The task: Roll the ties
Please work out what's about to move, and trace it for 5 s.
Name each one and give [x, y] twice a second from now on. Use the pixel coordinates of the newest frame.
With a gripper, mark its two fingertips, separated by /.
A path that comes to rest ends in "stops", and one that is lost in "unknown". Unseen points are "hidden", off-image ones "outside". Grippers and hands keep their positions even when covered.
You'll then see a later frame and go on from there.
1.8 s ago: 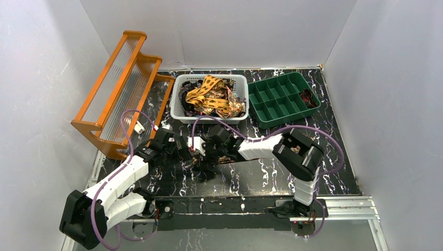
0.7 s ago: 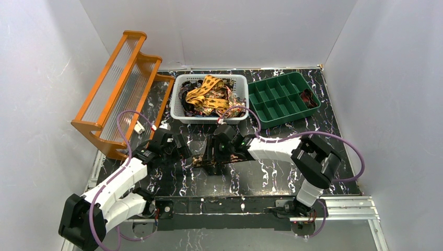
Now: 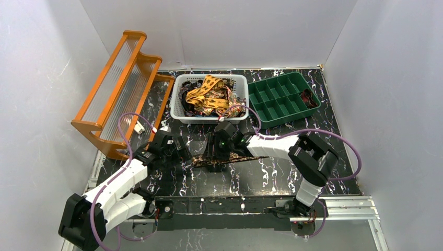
robot's left gripper: [177, 164]/[192, 157] [178, 165]/[193, 158] [186, 165]/[199, 158] [196, 164]/[205, 157] [200, 165]/[205, 160] [201, 164]/[205, 161] [200, 161]/[201, 161] [196, 160]/[197, 160] [194, 159]/[194, 159] [190, 157]/[190, 157] [189, 155]/[190, 155]
robot's right gripper: [203, 156]/[213, 158] [207, 156]/[210, 157] [211, 159]/[213, 159] [212, 159]/[214, 160] [211, 159]/[214, 160] [211, 159]/[213, 160] [209, 157]/[216, 159] [210, 155]/[213, 155] [206, 157]/[208, 157] [208, 150]/[211, 150] [214, 157]/[217, 156]

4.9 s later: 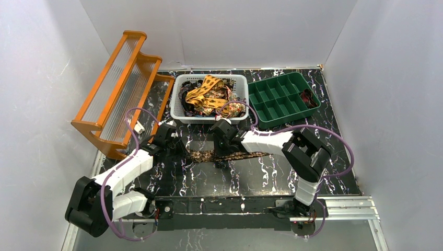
robot's left gripper: [189, 156]/[190, 156] [186, 157]/[187, 157] [182, 154]/[183, 154] [187, 153]/[187, 153] [191, 151]/[191, 151] [192, 151]/[192, 151] [201, 154]/[205, 155] [212, 153]/[223, 155] [184, 148]/[199, 145] [174, 157]/[189, 151] [175, 160]/[190, 153]
robot's right gripper: [214, 156]/[218, 156] [212, 159]/[216, 159] [209, 159]/[214, 159] [226, 141]/[234, 143] [235, 141]/[244, 144] [236, 143]/[245, 147] [240, 142]/[252, 148] [241, 145]/[255, 151] [218, 152]/[232, 146] [201, 157]/[208, 140] [201, 164]/[204, 147]

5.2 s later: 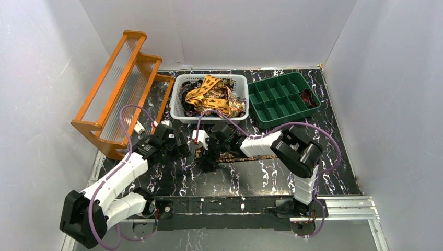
robot's left gripper: [175, 160]/[191, 154] [176, 163]/[191, 156] [176, 162]/[191, 155] [177, 162]/[192, 154] [177, 163]/[192, 156] [182, 167]/[196, 160] [187, 166]/[200, 159] [182, 164]/[196, 157] [169, 158]/[185, 149] stops
robot's right gripper: [201, 163]/[203, 151] [199, 173]/[200, 156] [206, 140]/[221, 132] [212, 157]/[222, 160] [208, 157]/[215, 159] [209, 160]/[212, 161] [207, 159]/[212, 161] [203, 156]/[214, 157] [197, 166]/[201, 148] [196, 170]/[196, 152] [197, 167]/[197, 158]

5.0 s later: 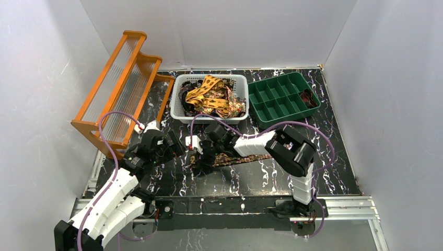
robot's left gripper: [168, 157]/[185, 148] [169, 158]/[186, 149] [172, 159]/[188, 151] [177, 166]/[192, 158] [181, 168]/[194, 160] [189, 166]/[200, 159] [195, 166]/[201, 160] [196, 164]/[201, 159] [193, 163]/[200, 157] [196, 162]/[201, 159] [193, 162]/[195, 161]
robot's right gripper: [197, 167]/[197, 158] [197, 173]/[196, 156] [200, 151]/[212, 142] [206, 158]/[215, 159] [208, 158]/[213, 159] [209, 159]/[213, 160] [209, 159]/[212, 160] [209, 160]/[212, 160] [209, 160]/[211, 160] [209, 160]/[211, 160] [208, 157]/[214, 158]

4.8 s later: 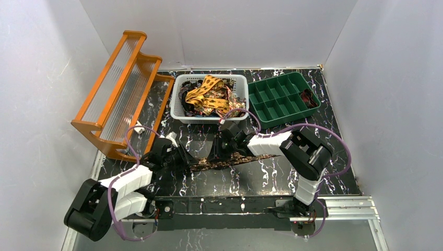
robot's left gripper: [196, 164]/[198, 162] [189, 160]/[191, 159] [186, 157]/[188, 157] [183, 156]/[185, 156] [193, 156]/[198, 158] [200, 155]/[218, 158] [174, 155]/[192, 149] [173, 161]/[189, 153] [176, 164]/[191, 155] [180, 165]/[194, 157] [186, 161]/[199, 154]
robot's right gripper: [207, 160]/[211, 161] [213, 152]/[220, 153] [221, 148]/[228, 149] [230, 146]/[239, 148] [235, 143]/[247, 148] [238, 145]/[255, 152] [219, 151]/[232, 156] [200, 154]/[210, 156] [201, 159]/[209, 160] [205, 160]/[212, 160] [205, 159]/[211, 160]

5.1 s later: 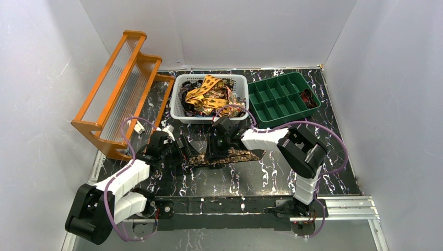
brown floral patterned tie: [225, 157] [225, 157] [225, 157] [225, 157] [225, 157] [223, 158] [215, 156] stops
robot's left gripper: [187, 161]/[199, 154] [187, 161]/[199, 154] [187, 161]/[199, 154] [191, 161]/[200, 155] [197, 162]/[202, 157] [196, 162]/[198, 161] [185, 159]/[187, 158] [182, 158]/[184, 156] stops
robot's right gripper: [205, 159]/[211, 160] [202, 156]/[211, 156] [207, 157]/[211, 157] [208, 157]/[211, 157] [208, 157]/[210, 158] [205, 157]/[211, 158] [209, 151]/[218, 151] [218, 150]/[227, 150] [221, 155]/[228, 155] [220, 157]/[228, 157] [215, 149]/[226, 149]

